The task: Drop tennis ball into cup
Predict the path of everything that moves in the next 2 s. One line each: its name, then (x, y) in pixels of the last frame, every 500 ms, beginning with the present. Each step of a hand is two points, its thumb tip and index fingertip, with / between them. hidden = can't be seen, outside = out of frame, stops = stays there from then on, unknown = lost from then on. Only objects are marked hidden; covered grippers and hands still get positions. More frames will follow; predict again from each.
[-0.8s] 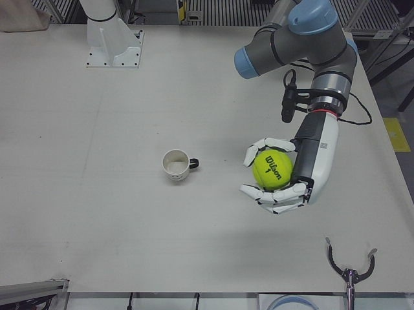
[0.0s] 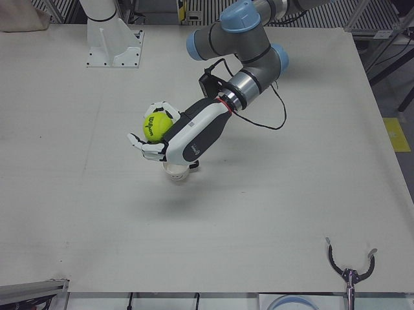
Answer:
yellow tennis ball: (158, 127) (160, 130) (162, 132) (173, 154) (177, 163)
robot hand: (146, 117)/(129, 135) (149, 119)/(131, 148) (153, 121)/(133, 160) (154, 115)/(141, 169) (155, 114)/(145, 174)

